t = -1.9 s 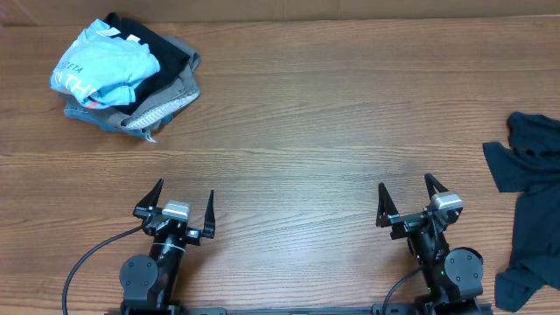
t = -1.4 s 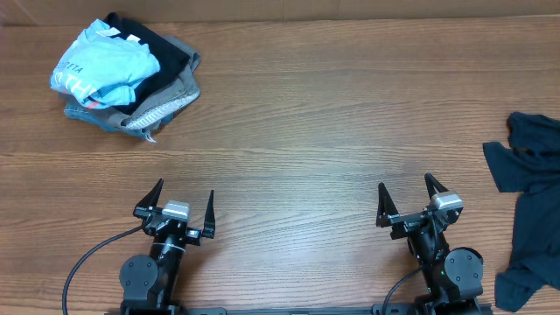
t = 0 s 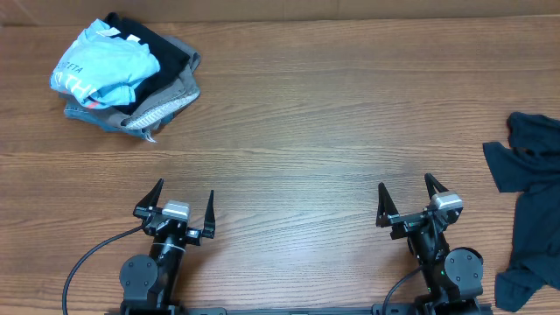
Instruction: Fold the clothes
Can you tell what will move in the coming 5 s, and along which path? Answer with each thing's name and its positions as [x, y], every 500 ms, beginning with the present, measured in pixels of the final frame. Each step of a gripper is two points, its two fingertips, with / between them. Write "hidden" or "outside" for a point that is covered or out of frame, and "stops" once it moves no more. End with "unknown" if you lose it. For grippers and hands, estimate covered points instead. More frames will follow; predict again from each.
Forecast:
dark navy T-shirt: [537, 203] [537, 203] [537, 203] [537, 203] [537, 203] [513, 195] [474, 181] [434, 167] [361, 157] stops
robot's left gripper: [163, 181]/[210, 191] [168, 181]/[213, 191] [159, 170]/[209, 182] [163, 141]/[211, 144] [179, 140]/[223, 142] [181, 140]/[225, 142] [181, 139]/[225, 142] [158, 110]/[209, 114] [128, 96]/[187, 98] [221, 116]/[254, 124] [236, 144]/[259, 149]
robot's right gripper: [382, 185]/[426, 176] [382, 182]/[426, 172] [393, 182]/[437, 176] [376, 155]/[419, 158] [491, 135]/[513, 168] [497, 159]/[509, 188] [494, 174]/[494, 174] [361, 121]/[362, 121] [301, 154]/[334, 152] [440, 127]/[468, 154] [438, 145]/[466, 175]

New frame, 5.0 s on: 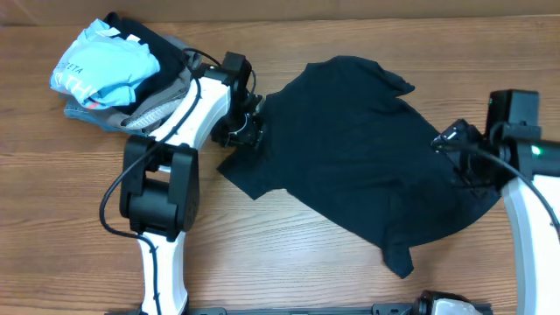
dark navy T-shirt: [361, 157] [337, 159] [302, 160] [300, 159] [361, 147] [362, 146] [363, 145] [363, 145] [363, 145] [363, 145] [355, 149]
robot's left gripper: [236, 144]/[259, 149] [212, 156]/[212, 156] [183, 157]/[196, 154] [189, 148]/[211, 144] [198, 132]/[224, 128] [219, 137]/[248, 138] [233, 195]/[256, 198] [249, 209]/[249, 209] [245, 196]/[245, 196] [244, 196]/[244, 196] [228, 198]/[228, 198]
robot's right gripper: [438, 145]/[466, 175] [434, 153]/[460, 181] [436, 167]/[458, 188] [432, 181]/[432, 181] [499, 85]/[518, 109] [473, 133]/[493, 158] [454, 165]/[473, 187] [444, 182]/[463, 204] [439, 217]/[448, 231] [438, 231]/[438, 231] [443, 234]/[443, 234]

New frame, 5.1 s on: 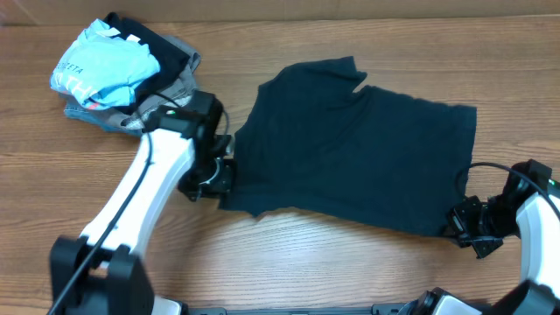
robot's left gripper: [221, 197]/[222, 197] [231, 155]/[233, 155] [243, 130]/[246, 131] [235, 149]/[255, 151] [241, 165]/[254, 167] [244, 163]/[244, 164] [251, 127]/[251, 127] [260, 108]/[261, 108] [237, 132]/[261, 136] [244, 153]/[249, 154] [234, 142]/[234, 142]
robot's right gripper: [442, 235]/[442, 236] [450, 209]/[450, 209] [451, 191]/[451, 191] [449, 191]/[449, 192] [449, 191]/[449, 192] [449, 191]/[449, 192] [449, 191]/[450, 192] [450, 191]/[450, 192] [449, 192]/[450, 193] [449, 193]/[450, 195] [453, 179]/[456, 186]

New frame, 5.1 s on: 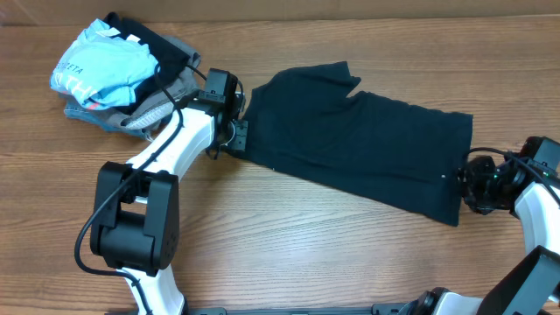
dark navy T-shirt: [354, 141] [354, 141] [350, 142] [334, 144] [335, 146] [336, 157] [336, 159] [336, 159] [336, 159] [328, 167] [318, 172]
robot's left gripper: [234, 142]/[234, 142] [232, 145]/[237, 145] [223, 159]/[223, 159] [205, 166]/[214, 165] [204, 132]/[225, 130] [207, 123]/[231, 123] [255, 79]/[282, 88] [219, 142]/[245, 148] [209, 161]/[232, 162] [213, 193]/[213, 193] [185, 190]/[219, 187]
robot's right gripper: [450, 170]/[461, 191] [436, 207]/[448, 228] [429, 239]/[429, 239] [431, 218]/[443, 241] [427, 216]/[430, 221] [432, 224]/[446, 254] [455, 169]/[467, 197] [442, 192]/[456, 221] [440, 195]/[455, 224] [441, 195]/[455, 224] [445, 175]/[460, 201]

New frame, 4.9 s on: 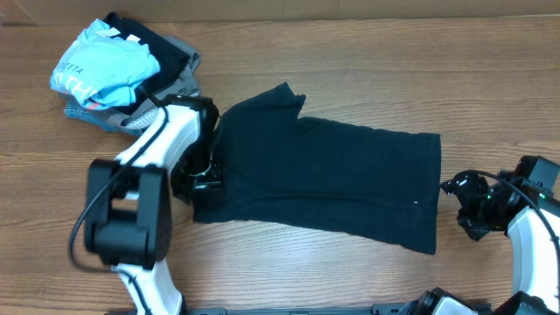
dark navy T-shirt: [318, 172] [318, 172] [318, 172] [318, 172] [318, 171] [318, 172] [318, 175] [317, 177] [315, 188] [313, 198] [314, 198]
robot's left gripper: [189, 203]/[215, 200] [223, 105]/[250, 110] [266, 91]/[285, 99] [274, 93]/[281, 95] [270, 89]/[270, 89] [262, 91]/[262, 91] [255, 117]/[255, 117] [246, 110]/[246, 110] [223, 134]/[223, 134] [205, 158]/[205, 158] [201, 160]/[214, 162]
robot's right gripper: [441, 185]/[458, 214] [434, 160]/[449, 181] [426, 168]/[442, 190] [427, 174]/[443, 196] [442, 143]/[456, 161] [438, 141]/[452, 158] [426, 133]/[439, 146] [430, 148]/[430, 148] [436, 176]/[436, 176] [439, 211]/[440, 212] [433, 196]/[457, 221]

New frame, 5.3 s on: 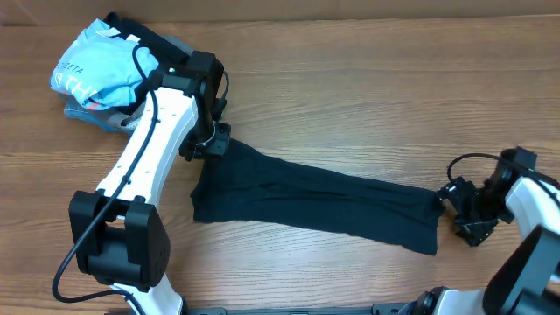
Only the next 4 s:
dark navy T-shirt: [314, 198] [315, 198] [335, 192] [316, 190] [306, 190] stops
robot's left gripper: [202, 158]/[215, 159] [202, 154]/[217, 156] [202, 153]/[218, 155] [203, 152]/[218, 154] [198, 149]/[224, 153] [196, 158]/[229, 162] [201, 165]/[229, 168] [199, 166]/[232, 169] [213, 180]/[247, 183]
robot's right gripper: [433, 202]/[455, 233] [430, 219]/[430, 219] [459, 189]/[459, 189] [385, 174]/[385, 174] [324, 189]/[340, 196] [366, 176]/[374, 180] [350, 190]/[350, 190] [343, 198]/[344, 198] [355, 187]/[357, 188]

